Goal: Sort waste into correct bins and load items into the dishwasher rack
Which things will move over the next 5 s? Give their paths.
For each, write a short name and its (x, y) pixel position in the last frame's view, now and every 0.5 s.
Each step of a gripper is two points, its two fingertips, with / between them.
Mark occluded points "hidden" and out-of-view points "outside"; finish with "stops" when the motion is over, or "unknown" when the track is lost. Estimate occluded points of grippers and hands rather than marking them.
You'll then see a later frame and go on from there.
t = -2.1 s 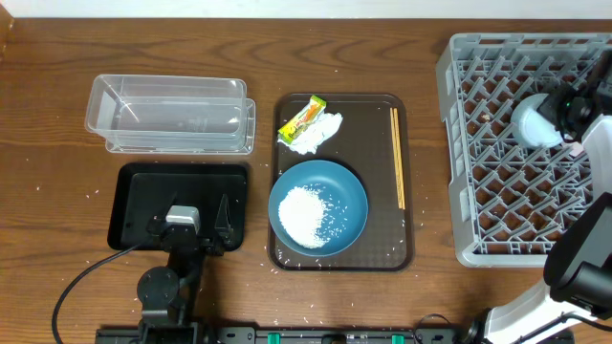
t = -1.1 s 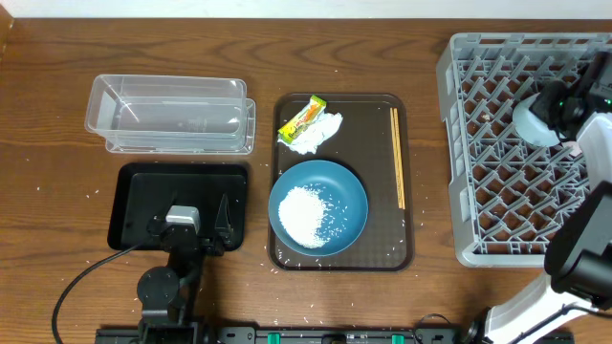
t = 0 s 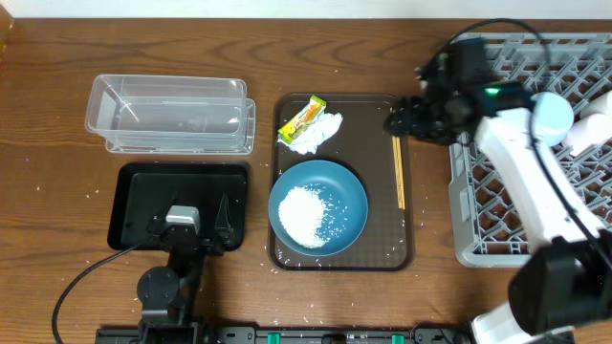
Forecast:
wooden chopstick: (396, 159) (396, 159) (396, 159) (396, 159) (393, 159) (399, 150) (441, 101) (455, 102) (470, 103) (472, 108) (468, 117)
robot's right gripper: (391, 130)/(420, 137) (397, 135)/(412, 138) (391, 144)/(405, 145) (391, 144)/(404, 145) (392, 147)/(400, 147) (394, 152)/(394, 152) (478, 72)/(478, 72) (508, 72)/(508, 72) (479, 80)/(495, 83) (464, 79)/(500, 87) (406, 103)/(447, 107)

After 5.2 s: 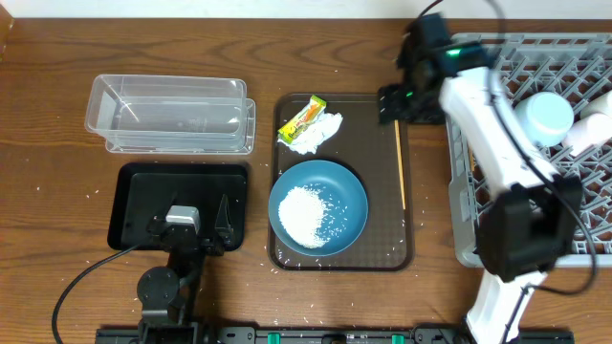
wooden chopstick: (400, 159) (400, 159) (400, 159) (399, 159) (397, 159) (395, 159) (391, 167) (407, 113) (460, 94) (472, 102) (467, 113)
robot's right gripper: (386, 121)/(423, 122) (381, 134)/(402, 134) (383, 137)/(398, 137) (384, 126)/(410, 124) (386, 131)/(408, 129) (378, 135)/(401, 133) (394, 143)/(395, 143) (416, 82)/(416, 82) (490, 53)/(491, 53) (474, 70)/(488, 71) (448, 92)/(486, 97)

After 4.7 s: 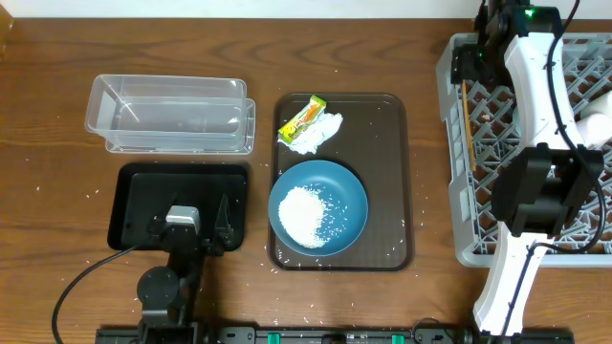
robot's left gripper: (179, 193)/(225, 196) (179, 193)/(225, 196) (179, 193)/(225, 196) (179, 193)/(225, 196) (179, 193)/(225, 196) (253, 205)/(278, 240) (264, 202)/(283, 233) (229, 139)/(266, 152) (183, 142)/(235, 157) (241, 147)/(286, 168) (288, 177)/(340, 183)
robot's right gripper: (460, 78)/(501, 81) (414, 87)/(452, 92) (338, 146)/(358, 141) (401, 103)/(457, 96) (516, 102)/(577, 118) (528, 104)/(588, 123) stops

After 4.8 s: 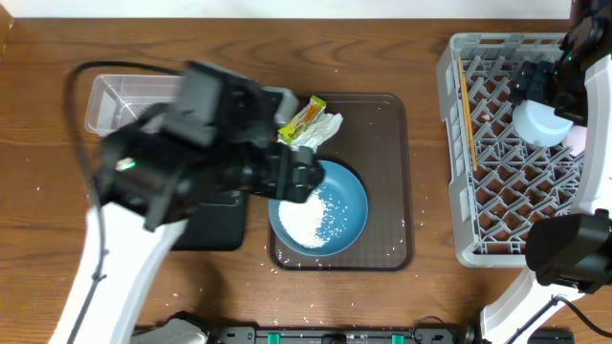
blue plate: (318, 207) (318, 207) (318, 207) (318, 208) (318, 208) (316, 210) (313, 213) (313, 214) (313, 214) (312, 214) (308, 217)
pile of white rice: (303, 216) (303, 216) (303, 216) (303, 216) (303, 217) (302, 219) (300, 221) (299, 222) (299, 223) (299, 223) (295, 225)
robot's left gripper: (277, 166)/(326, 176) (306, 183)/(354, 189) (327, 187)/(367, 190) (337, 188)/(374, 187) (340, 201)/(373, 197) (342, 209)/(369, 206) (347, 215)/(359, 214) (352, 211)/(360, 210) (346, 208)/(366, 206) (345, 213)/(366, 212) (351, 215)/(353, 215)

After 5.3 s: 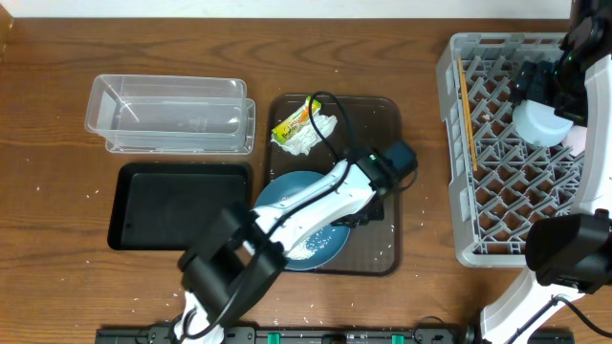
blue plate: (301, 221) (286, 198) (268, 177) (234, 168) (223, 166) (211, 165) (209, 172) (205, 178) (192, 175) (180, 173) (182, 176)
pile of white rice: (289, 229) (272, 204) (254, 183) (229, 183) (220, 184) (210, 183) (206, 190) (201, 203) (193, 210) stops
robot's left gripper: (348, 216)/(349, 216) (350, 201)/(351, 201) (314, 169)/(316, 169) (277, 147)/(278, 147) (250, 136)/(251, 135) (240, 130)/(241, 130) (216, 137)/(217, 136) (207, 148)/(208, 147) (181, 146)/(181, 145) (168, 145)/(167, 145) (156, 147)/(156, 147)

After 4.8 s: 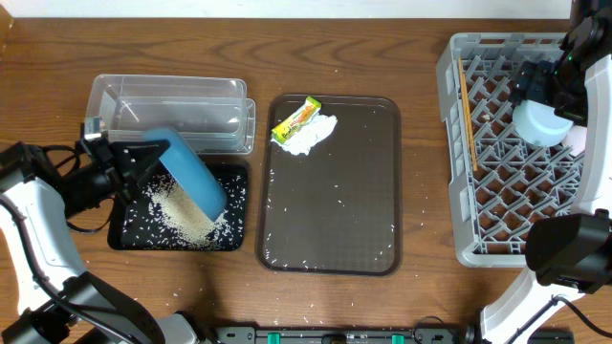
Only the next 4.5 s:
blue plate: (185, 174) (176, 179) (172, 175) (197, 181) (272, 197) (314, 195) (332, 199) (334, 207) (337, 214) (337, 214)
robot's left gripper: (166, 144)/(165, 144) (153, 149)/(153, 149) (150, 147)/(150, 146) (183, 163)/(183, 162) (275, 194)/(275, 194) (355, 202)/(356, 203) (378, 216)/(380, 216) (369, 213)/(388, 219) (316, 109)/(347, 116) (308, 105)/(333, 115)

